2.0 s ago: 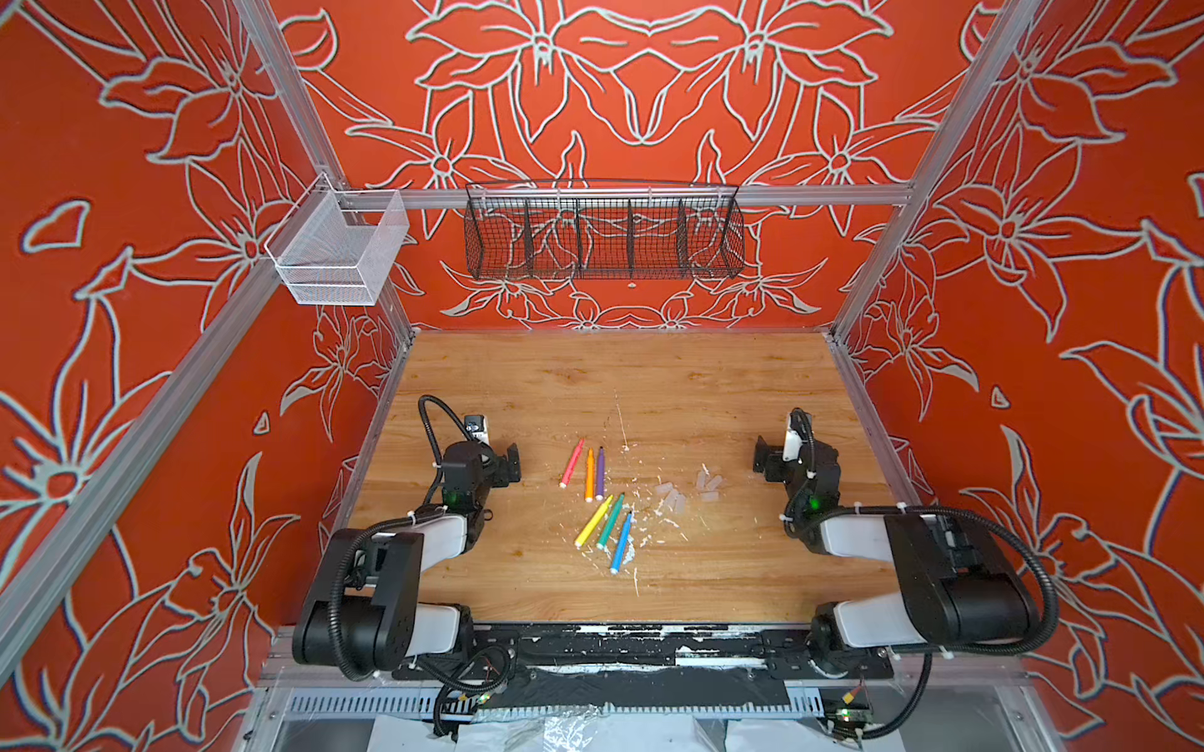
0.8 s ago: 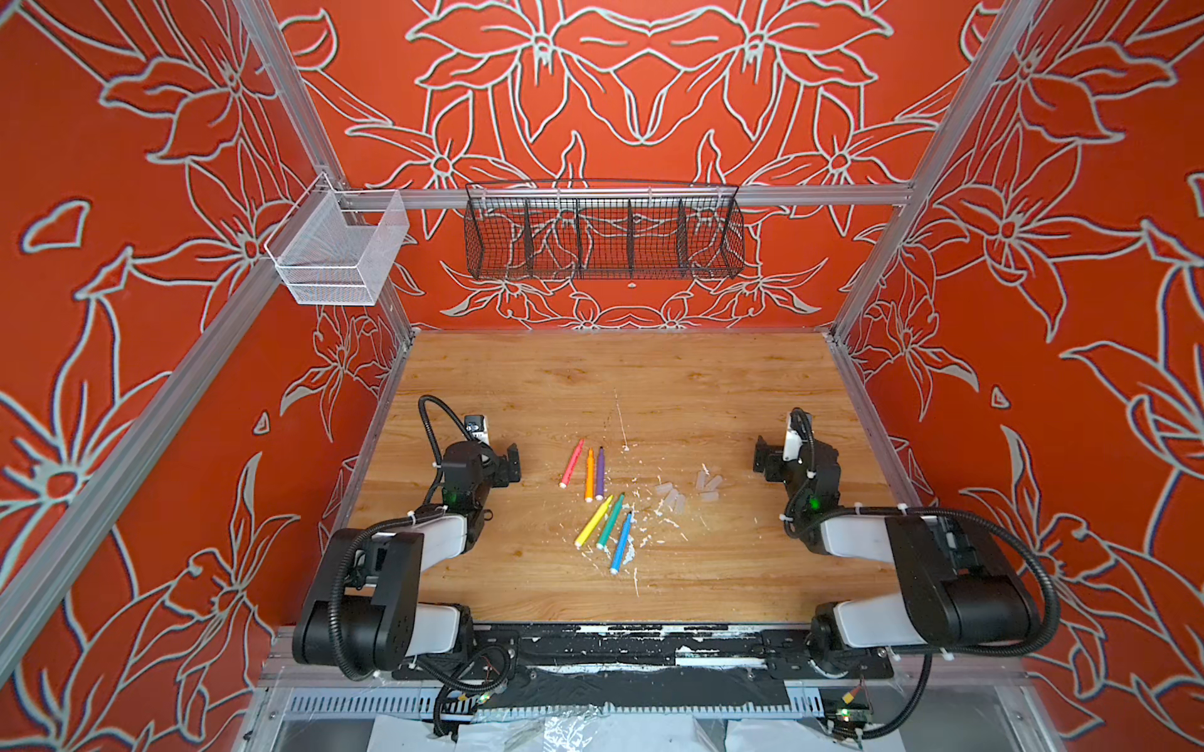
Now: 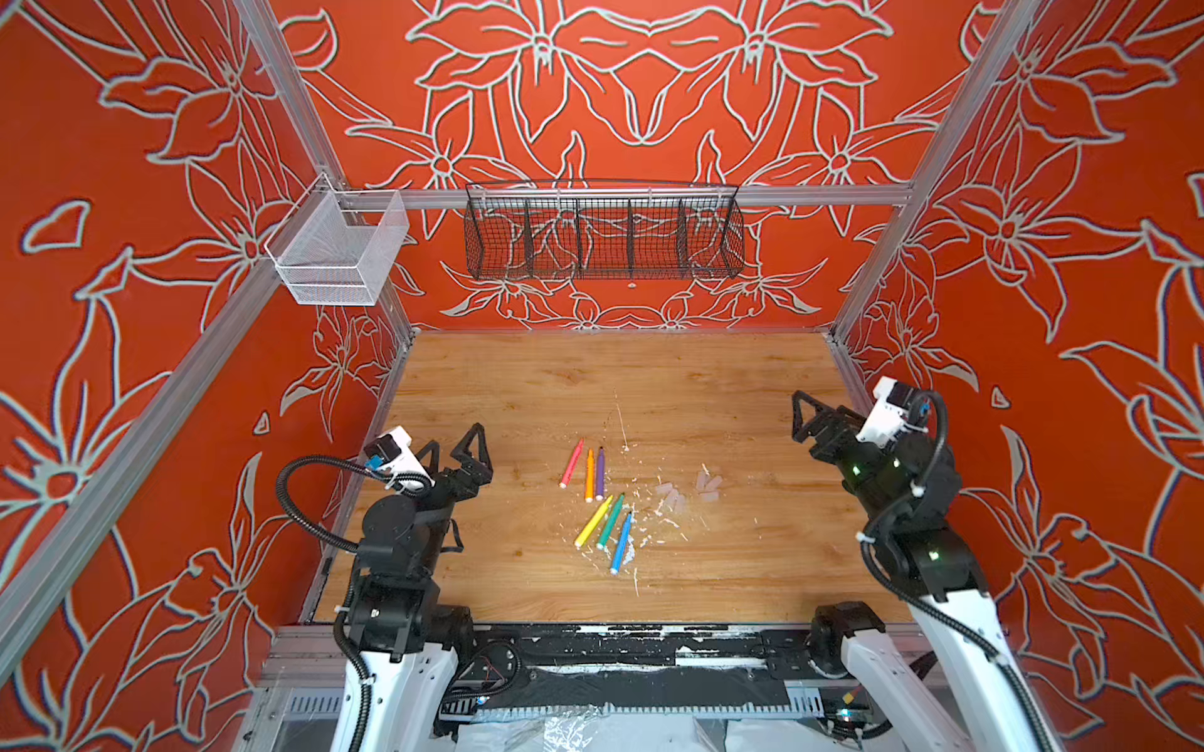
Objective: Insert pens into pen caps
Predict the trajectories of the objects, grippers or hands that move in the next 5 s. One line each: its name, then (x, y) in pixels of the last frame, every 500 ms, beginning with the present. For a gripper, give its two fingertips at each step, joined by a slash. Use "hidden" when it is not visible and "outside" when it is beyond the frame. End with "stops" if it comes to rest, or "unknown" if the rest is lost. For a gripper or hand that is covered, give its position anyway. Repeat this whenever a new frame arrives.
pink pen: (572, 462) (572, 462) (572, 462) (572, 462) (572, 462) (572, 462) (581, 417) (626, 474) (638, 472) stops
left gripper: (435, 442)/(480, 425) (489, 431)/(515, 431) (563, 462)/(583, 462) (555, 462)/(581, 464) (561, 466)/(579, 468) (564, 466)/(576, 468) (574, 431)/(585, 432) (619, 485)/(630, 491) stops
right gripper: (796, 393)/(843, 408) (760, 423)/(788, 410) (741, 446)/(760, 423) (752, 459)/(771, 436) (760, 451)/(785, 442) (745, 447)/(777, 438) (705, 453)/(741, 447) (655, 462)/(670, 461) (630, 461)/(645, 455) stops

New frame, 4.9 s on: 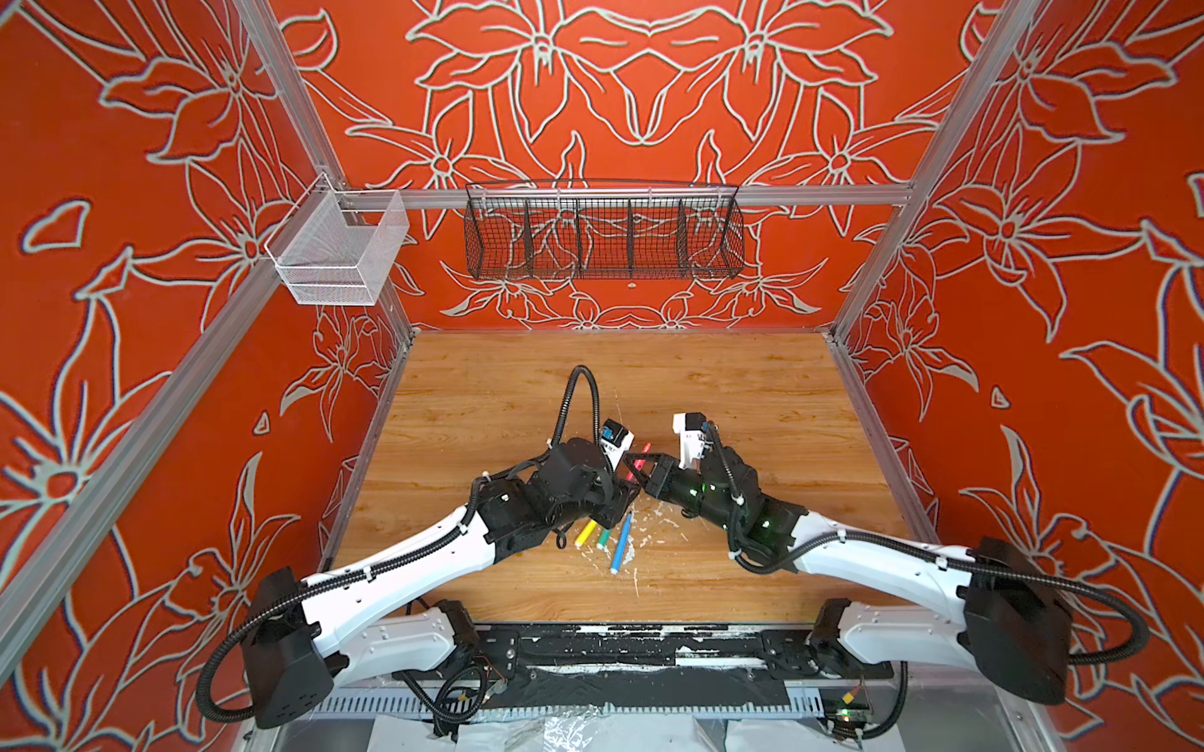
pink pen: (638, 470) (633, 470) (576, 444) (564, 464) (564, 474) (564, 478) (564, 483) (566, 483) (571, 484) (592, 492) (622, 504)
left gripper: (626, 479)/(638, 487) (623, 478)/(635, 485) (570, 456)/(584, 458) (557, 471)/(573, 472) (558, 479)/(575, 481) (559, 483)/(576, 485) (561, 487)/(578, 489) (561, 487)/(578, 489) (565, 488)/(582, 491) (588, 496)/(604, 502) (620, 509)/(634, 517)
right gripper: (628, 461)/(638, 455) (627, 462)/(638, 455) (652, 456)/(669, 458) (668, 485)/(683, 483) (669, 496)/(685, 493) (667, 501)/(685, 498) (666, 506)/(685, 504) (667, 506)/(683, 504) (669, 507)/(683, 504) (677, 496)/(689, 492) (690, 476)/(698, 471)

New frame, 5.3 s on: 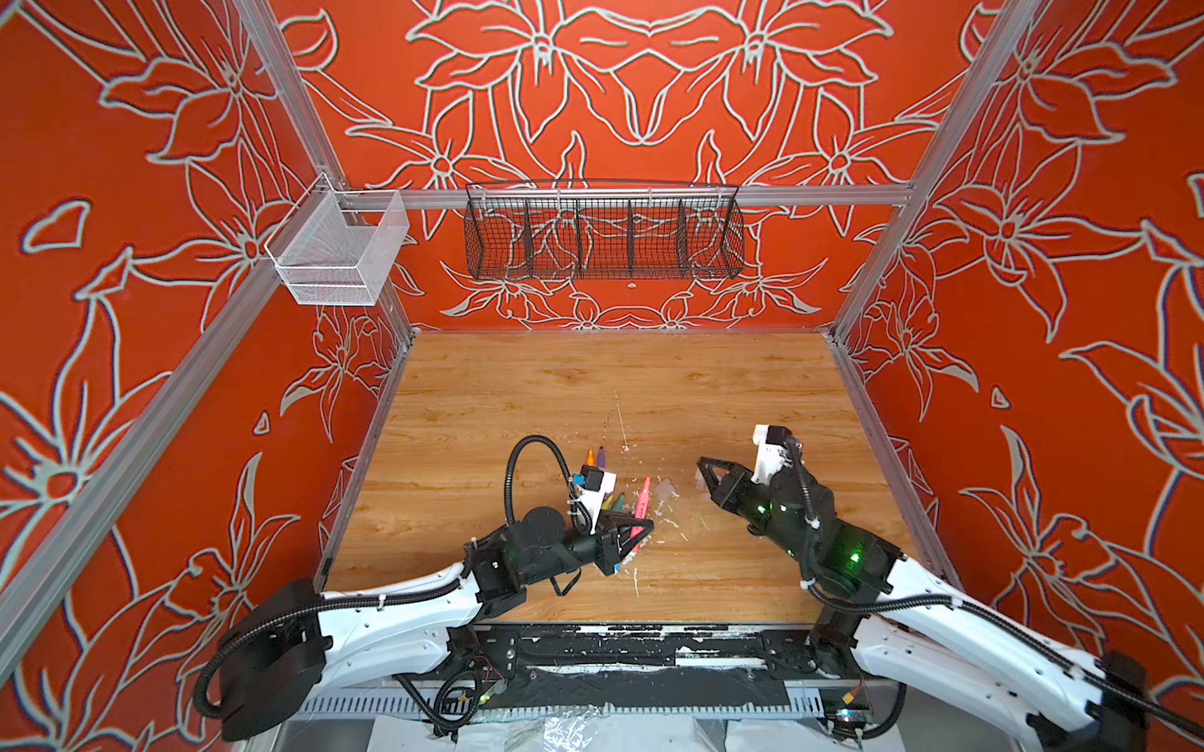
pink pen: (640, 511) (655, 515) (662, 517) (662, 515) (659, 512) (658, 511) (658, 509) (657, 502) (654, 492) (651, 494) (647, 504)
translucent pen cap: (700, 476) (685, 455) (679, 453) (672, 457) (667, 466) (666, 469) (666, 471) (664, 466) (660, 456) (660, 459) (660, 470)
right gripper: (698, 464)/(704, 459) (683, 447)/(690, 442) (679, 444)/(685, 438) (670, 447)/(677, 442) (667, 455)/(673, 450) (666, 458)/(672, 454) (665, 460)/(672, 456) (661, 471)/(669, 467) (655, 490)/(665, 484) (658, 483)/(669, 475) (660, 459)/(677, 451)

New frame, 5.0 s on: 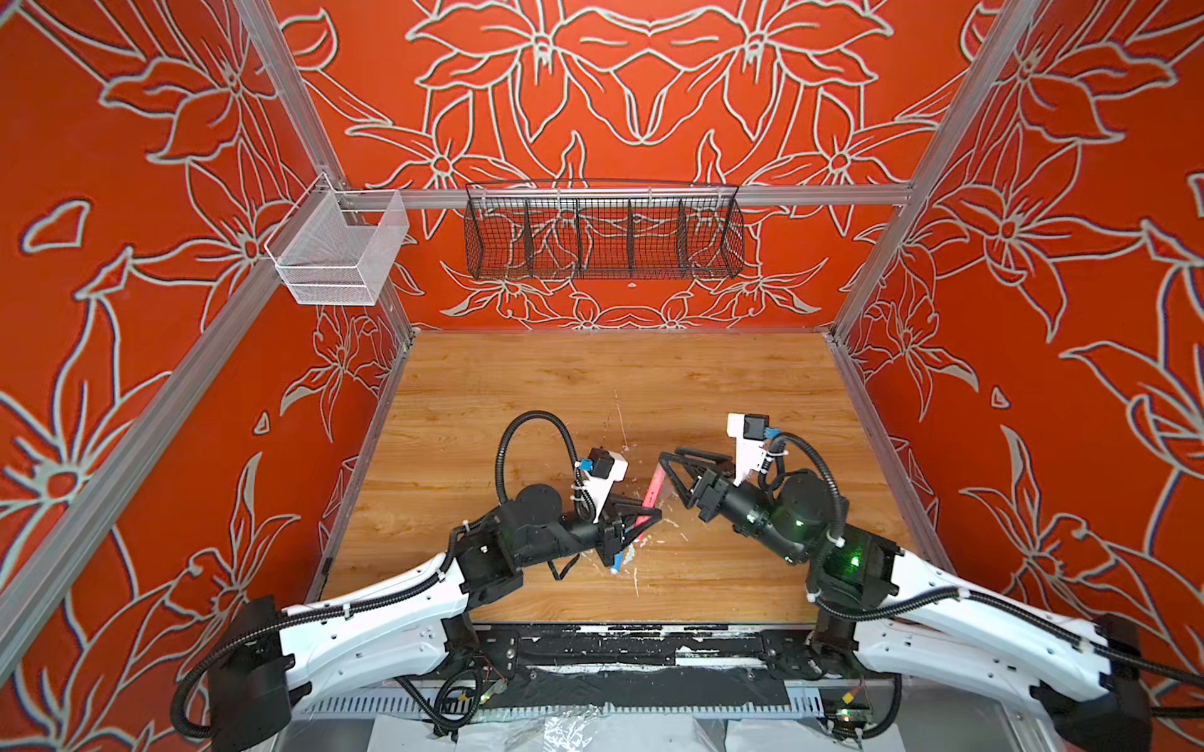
pink pen: (647, 504) (648, 505) (649, 504) (647, 496) (647, 499) (642, 495) (636, 498) (635, 508) (622, 503) (570, 483) (535, 483)
translucent pen cap: (660, 470) (660, 471) (664, 468) (660, 461) (661, 465) (656, 464) (650, 467) (649, 478) (637, 478) (606, 472) hidden
left gripper: (647, 508)/(660, 515) (648, 509)/(661, 517) (649, 508)/(662, 515) (647, 498)/(662, 504) (646, 501)/(661, 509) (642, 498)/(657, 505) (636, 499)/(651, 507) (633, 508)/(648, 516) (617, 507)/(632, 515) (564, 490)/(579, 494) (530, 483)/(543, 485)
right gripper: (660, 459)/(677, 451) (651, 456)/(665, 449) (651, 453)/(662, 447) (649, 444)/(658, 438) (651, 449)/(659, 443) (648, 445)/(656, 440) (644, 450)/(652, 443) (640, 466)/(648, 457) (658, 485)/(681, 470) (676, 495)/(721, 476) (689, 486)/(738, 475)

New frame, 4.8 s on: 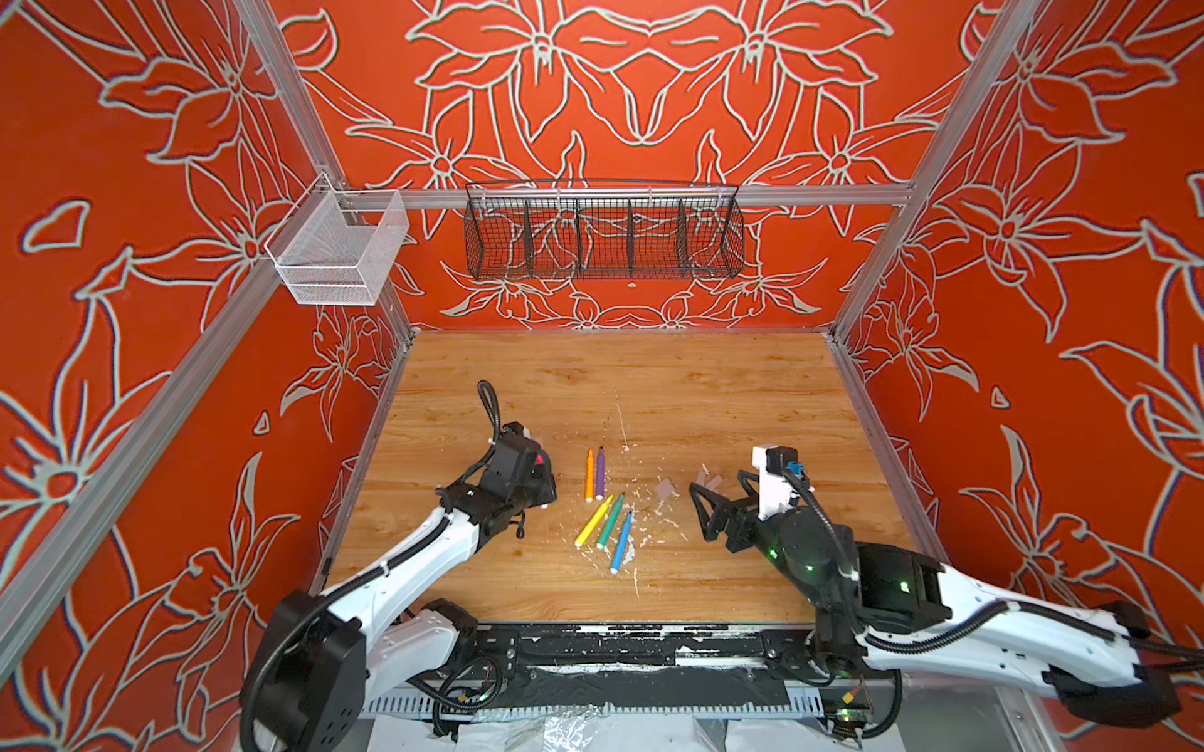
pink pen: (538, 468) (533, 488) (529, 496) stops
left gripper: (534, 474)/(547, 476) (527, 489)/(541, 490) (522, 500)/(537, 500) (517, 485)/(541, 482) (545, 480)/(571, 478) (575, 485)/(600, 484) (577, 485)/(598, 485) (581, 487)/(598, 487) (583, 487)/(596, 487) (581, 482)/(594, 482) (579, 471)/(592, 473)
right gripper: (690, 487)/(739, 472) (685, 489)/(733, 479) (677, 495)/(724, 487) (678, 495)/(725, 487) (670, 494)/(717, 487) (673, 496)/(720, 488) (682, 502)/(729, 492) (685, 505)/(732, 496) (674, 513)/(721, 502) (666, 512)/(710, 500) (659, 498)/(694, 493)

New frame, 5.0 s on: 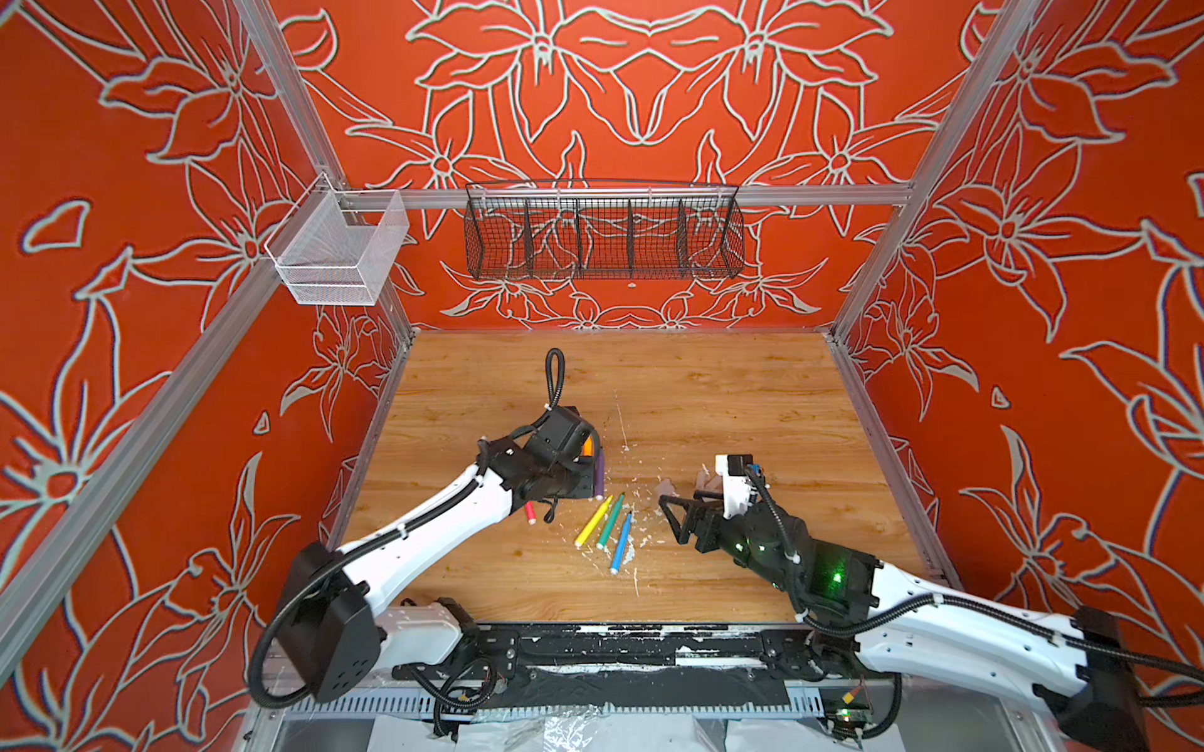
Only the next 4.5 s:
orange pen: (585, 457) (602, 472) (621, 485) (623, 485) (624, 485) (616, 482) (599, 494) (575, 501) (547, 495) (578, 485)
left gripper: (578, 470)/(591, 472) (595, 491)/(608, 496) (612, 502)/(625, 509) (613, 502)/(626, 509) (615, 502)/(628, 509) (607, 499)/(620, 506) (591, 506)/(607, 512) (568, 512)/(586, 515) (542, 508)/(560, 507) (571, 495)/(590, 496)
right gripper: (660, 498)/(696, 493) (636, 496)/(664, 493) (620, 481)/(643, 477) (616, 480)/(637, 477) (612, 480)/(631, 476) (608, 483)/(627, 477) (657, 477)/(680, 479) (659, 487)/(677, 483) (645, 499)/(666, 495) (640, 505)/(659, 501)

